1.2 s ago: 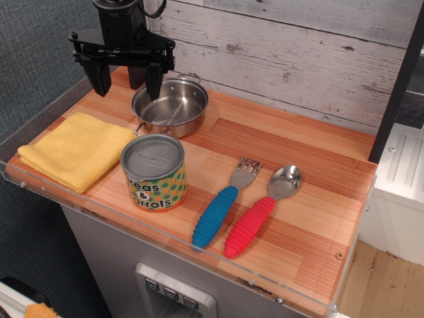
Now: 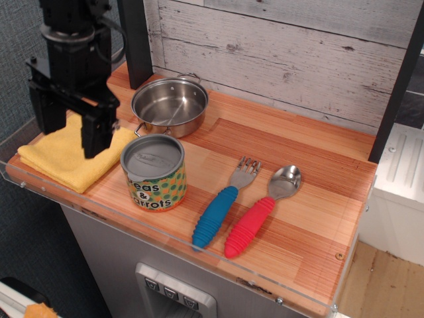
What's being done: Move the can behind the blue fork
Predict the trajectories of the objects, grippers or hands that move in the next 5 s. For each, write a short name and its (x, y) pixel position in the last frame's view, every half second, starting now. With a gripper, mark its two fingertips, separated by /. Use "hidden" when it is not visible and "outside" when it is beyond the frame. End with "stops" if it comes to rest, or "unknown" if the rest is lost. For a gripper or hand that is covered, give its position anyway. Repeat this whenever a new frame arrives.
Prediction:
peas and carrots can: (154, 173) (154, 173) (155, 172) (169, 164) (187, 151) (204, 139) (222, 129) (243, 120) (264, 116) (282, 113) (285, 113)
black robot gripper: (53, 132)/(94, 156) (66, 161)/(100, 193) (98, 171)/(127, 203) (122, 164)/(149, 194) (143, 150)/(171, 179) (162, 136)/(190, 163) (182, 126)/(210, 152) (204, 117)/(232, 143) (225, 111)/(254, 137) (243, 107)/(272, 134) (230, 95)/(262, 120)

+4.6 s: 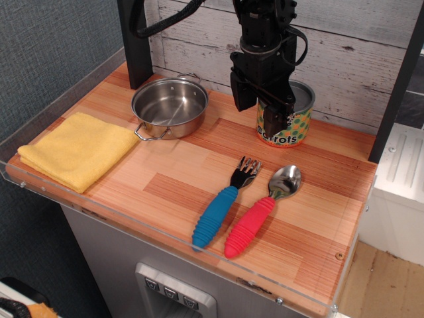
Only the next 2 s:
black robot gripper: (246, 109)/(274, 135) (226, 92)/(259, 116) (181, 76)/(224, 93) (113, 69)/(160, 76) (76, 63)/(123, 66)

